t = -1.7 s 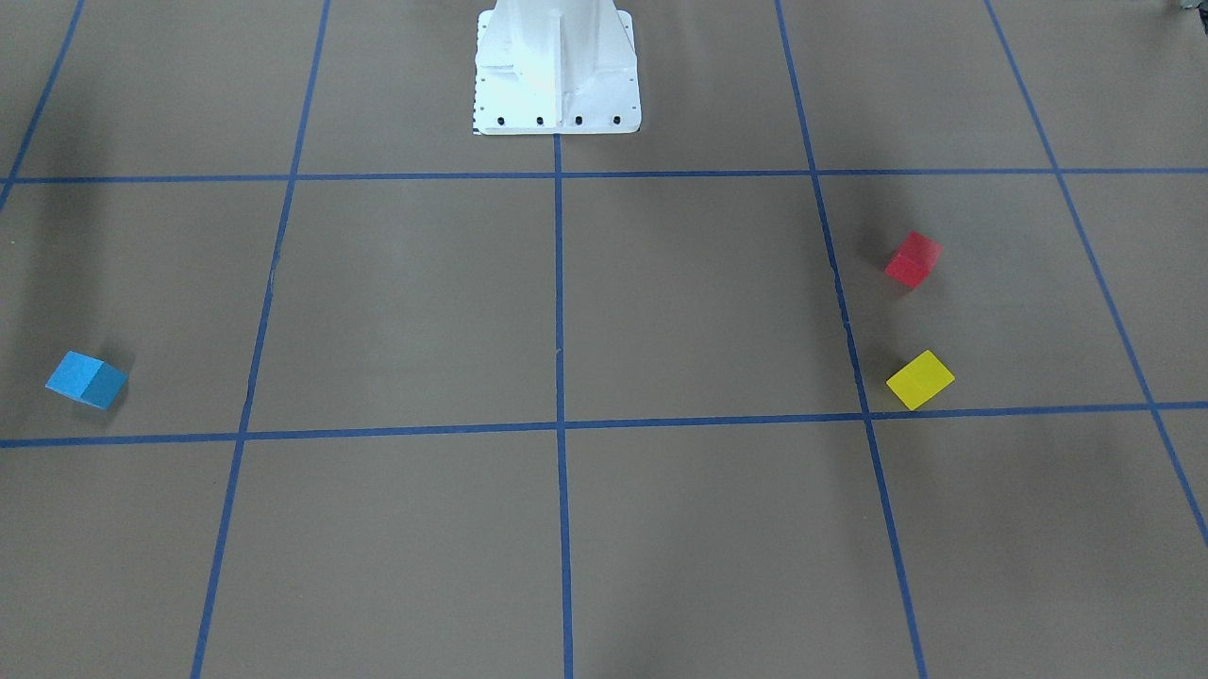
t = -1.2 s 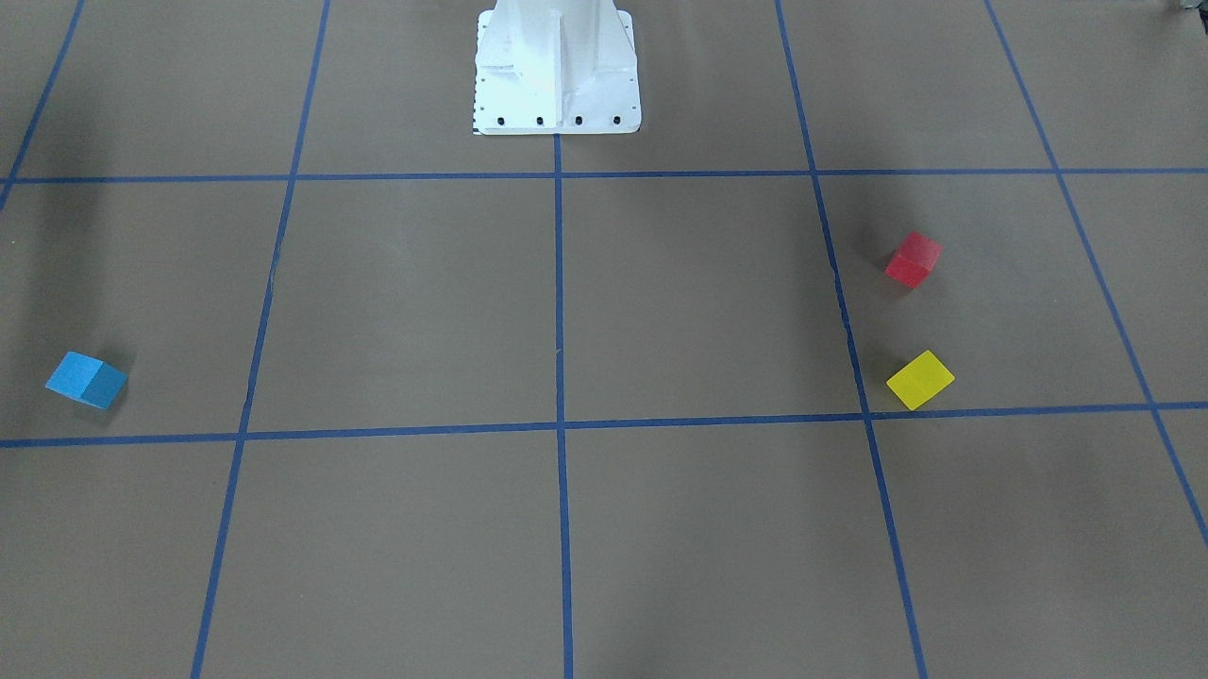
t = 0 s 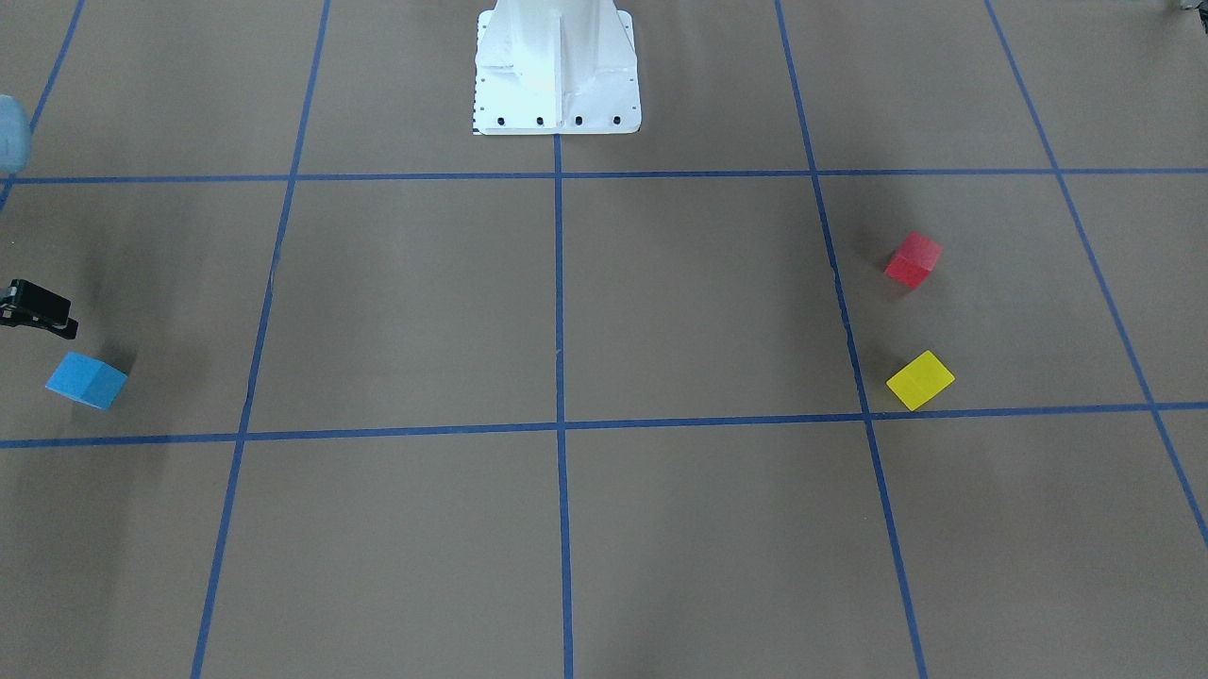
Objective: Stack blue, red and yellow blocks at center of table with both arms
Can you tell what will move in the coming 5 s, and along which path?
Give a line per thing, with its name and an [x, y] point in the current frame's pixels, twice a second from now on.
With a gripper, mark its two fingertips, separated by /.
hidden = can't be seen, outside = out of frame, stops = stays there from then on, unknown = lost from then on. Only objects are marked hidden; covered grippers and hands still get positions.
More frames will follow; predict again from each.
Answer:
blue block: [87, 381] [87, 381] [87, 381] [86, 381] [79, 384] [71, 387] [92, 389] [187, 386] [346, 376] [505, 367] [559, 364]
robot's right gripper: [73, 333]/outside [108, 358]/[33, 360] [111, 363]/[38, 364] [107, 366]/[34, 365] [114, 378]/[41, 376] [104, 383]/[56, 381] [82, 384]/[38, 384] [288, 383]/[241, 391] [496, 369]/[452, 374] [574, 359]/[535, 361] [578, 355]/[540, 357]

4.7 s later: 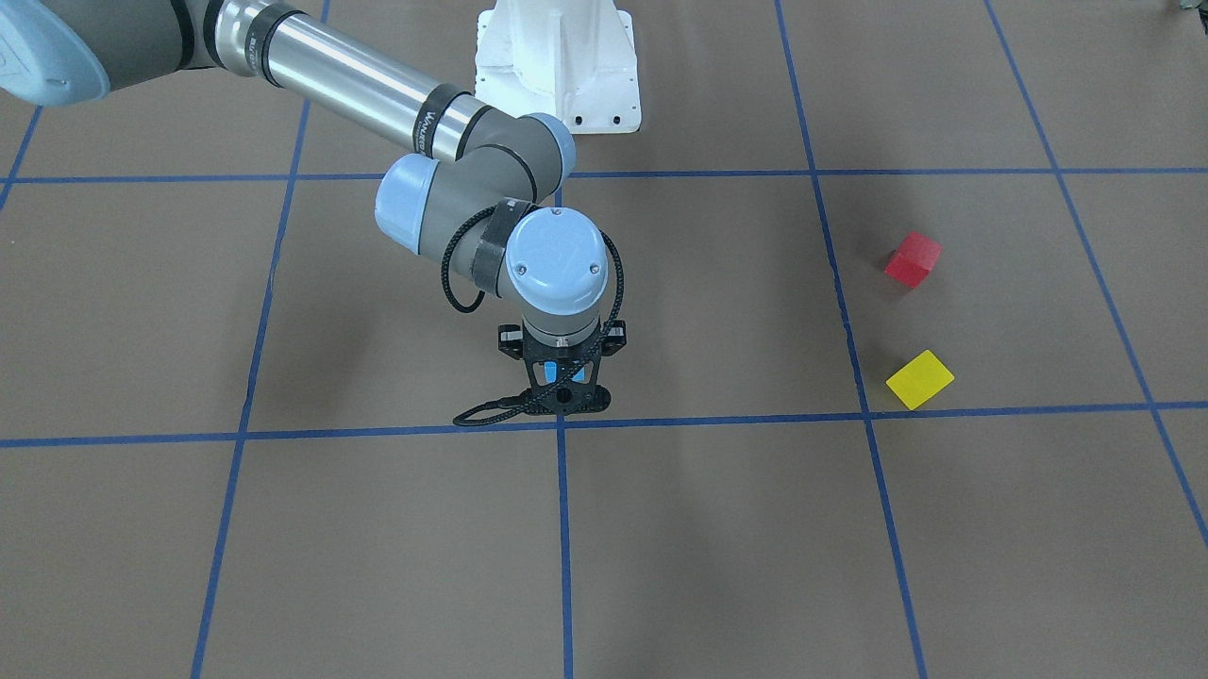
robot's left gripper: outside outside outside outside [1052, 248]/[982, 248] [942, 258]/[877, 245] [939, 275]/[875, 253] [952, 275]/[890, 252] [949, 279]/[888, 257] [938, 274]/[880, 251] [935, 267]/[879, 244]
robot's right gripper: [579, 356]/[541, 358] [576, 356]/[538, 357] [587, 352]/[523, 355] [574, 358]/[499, 362] [440, 369]/[357, 373] [377, 377]/[293, 381] stops

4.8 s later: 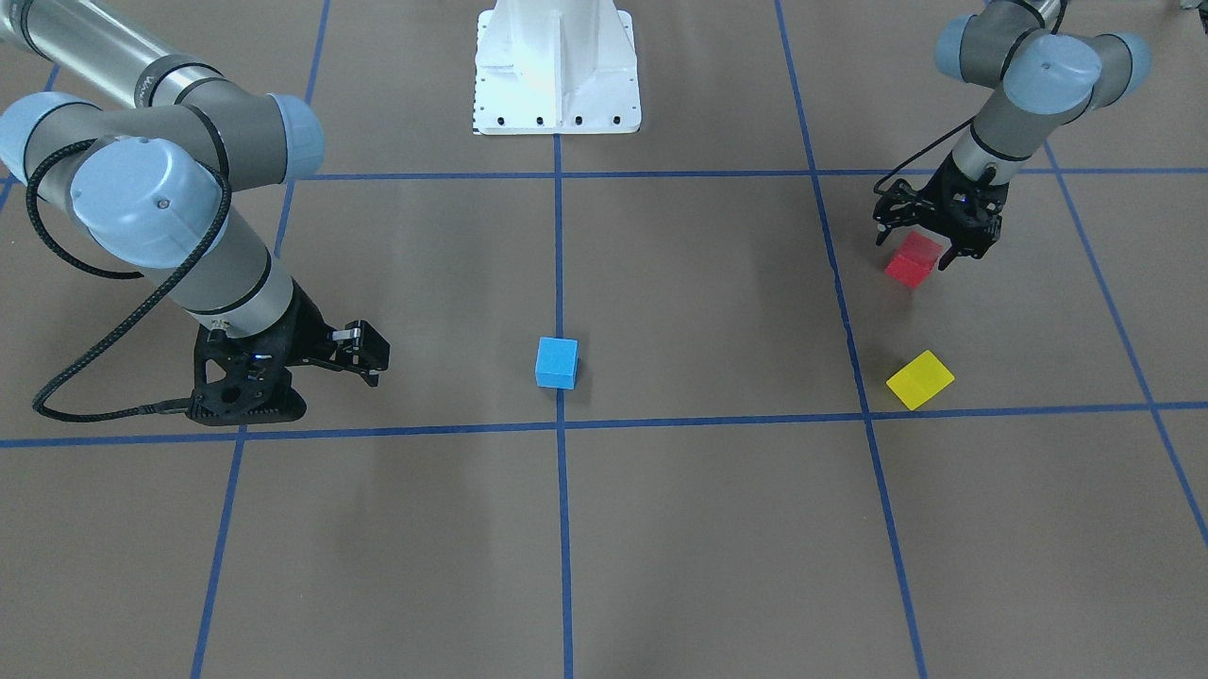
red block: [913, 260] [911, 260] [909, 245] [898, 209] [768, 234] [638, 260] [556, 288] [552, 316] [554, 333] [556, 343] [557, 347]
robot's left gripper: [936, 268]/[879, 246] [934, 267]/[881, 246] [921, 263]/[889, 251] [916, 213]/[881, 201] [818, 191]/[774, 186] [625, 236]/[580, 235] [573, 287]/[530, 284] [572, 323]/[531, 320] [576, 339]/[535, 336] [574, 349]/[533, 345] [575, 352]/[535, 349]
robot's right gripper: [371, 378]/[291, 384] [372, 377]/[292, 382] [369, 375]/[288, 381] [343, 372]/[261, 377] [313, 379]/[228, 385] [236, 390]/[147, 399] [189, 390]/[100, 401] stops

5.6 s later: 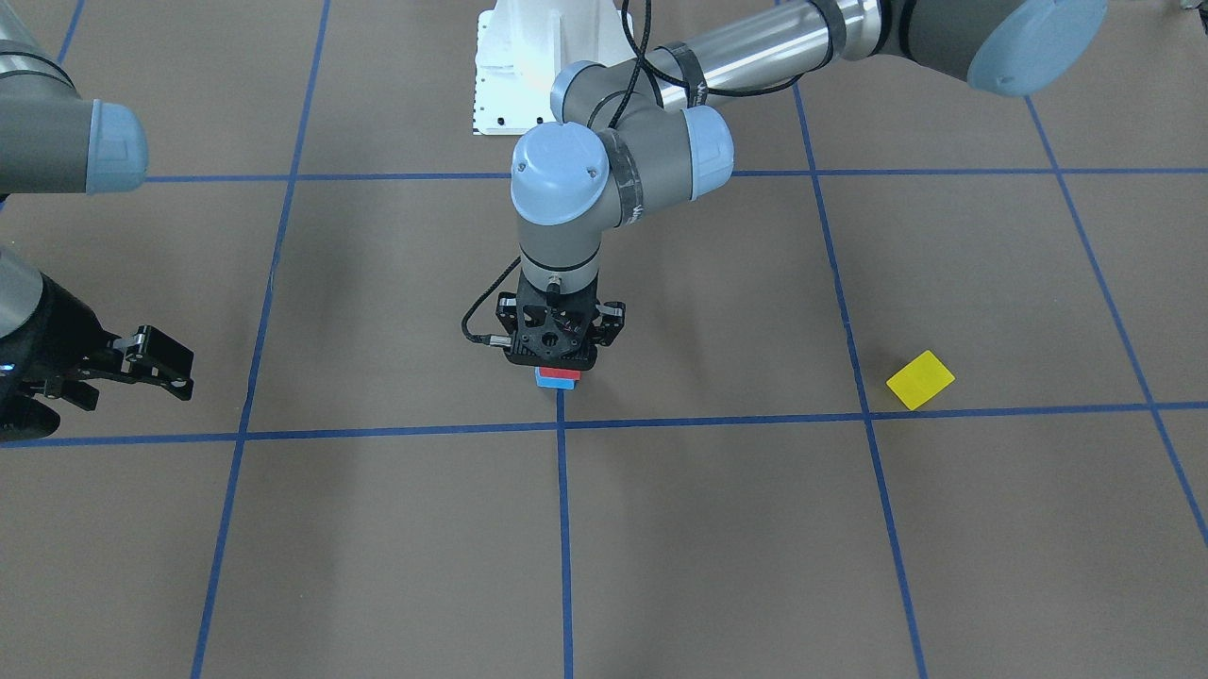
robot's left gripper: [580, 358]/[540, 354] [575, 357]/[535, 353] [573, 357]/[532, 354] [575, 359]/[534, 355] [577, 358]/[536, 355] [583, 357]/[528, 352] [591, 351]/[517, 344] [714, 310]/[630, 297] [936, 299]/[856, 297] [972, 330]/[904, 344] [984, 356]/[921, 376]

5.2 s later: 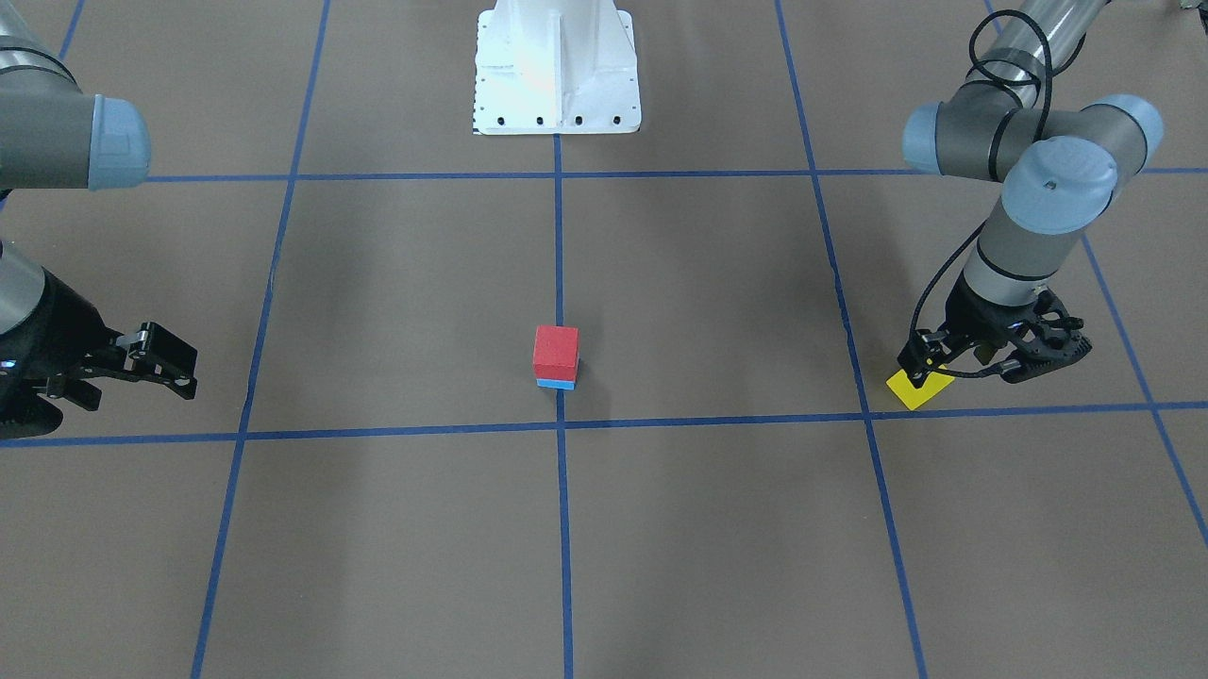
yellow block: [919, 379] [919, 379] [919, 379] [919, 379] [924, 373] [928, 366] [815, 341] [643, 302] [563, 303] [557, 318] [552, 332]
robot's left gripper: [979, 363]/[917, 384] [960, 365]/[900, 385] [959, 368]/[899, 389] [959, 374]/[900, 395] [944, 382]/[904, 396] [948, 364]/[912, 374] [911, 310]/[866, 316] [685, 298]/[638, 303] [580, 317]/[534, 319] [574, 337]/[529, 337] [572, 344]/[528, 343]
robot's right gripper: [190, 391]/[100, 402] [189, 390]/[99, 402] [188, 390]/[98, 401] [188, 390]/[97, 401] [189, 388]/[98, 400] [187, 387]/[96, 400] [175, 389]/[83, 400] [160, 393]/[67, 402] stops

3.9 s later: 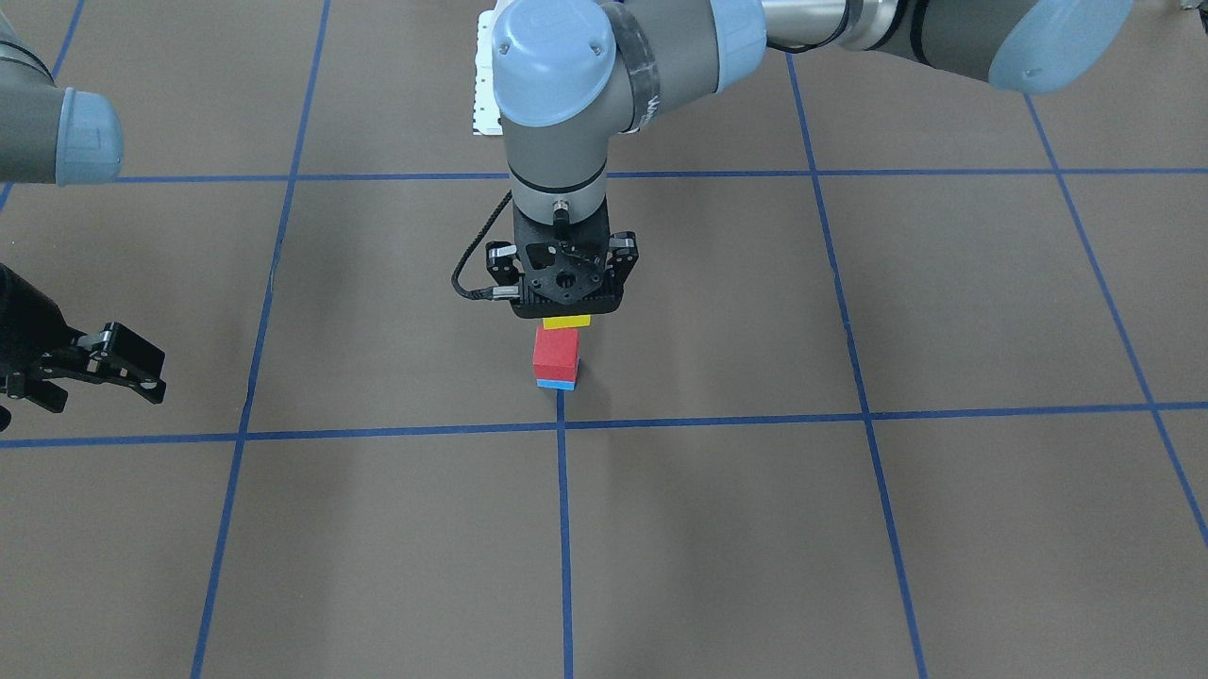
yellow block: [564, 300] [559, 314] [553, 328] hidden hidden hidden hidden hidden hidden [551, 336] [551, 336]
robot's left gripper: [588, 307]/[541, 310] [574, 334]/[529, 335] [573, 344]/[529, 343] [571, 343]/[528, 341] [572, 341]/[528, 340] [573, 342]/[530, 340] [574, 343]/[531, 342] [575, 343]/[532, 342] [573, 344]/[528, 342] [585, 339]/[509, 336] [667, 300]/[582, 293]
robot's right gripper: [159, 394]/[66, 403] [159, 394]/[66, 403] [158, 394]/[65, 404] [157, 395]/[64, 404] [156, 395]/[63, 403] [154, 395]/[61, 404] [153, 396]/[60, 404] [152, 396]/[59, 404] [153, 396]/[60, 405] [153, 396]/[60, 405] [65, 398]/outside

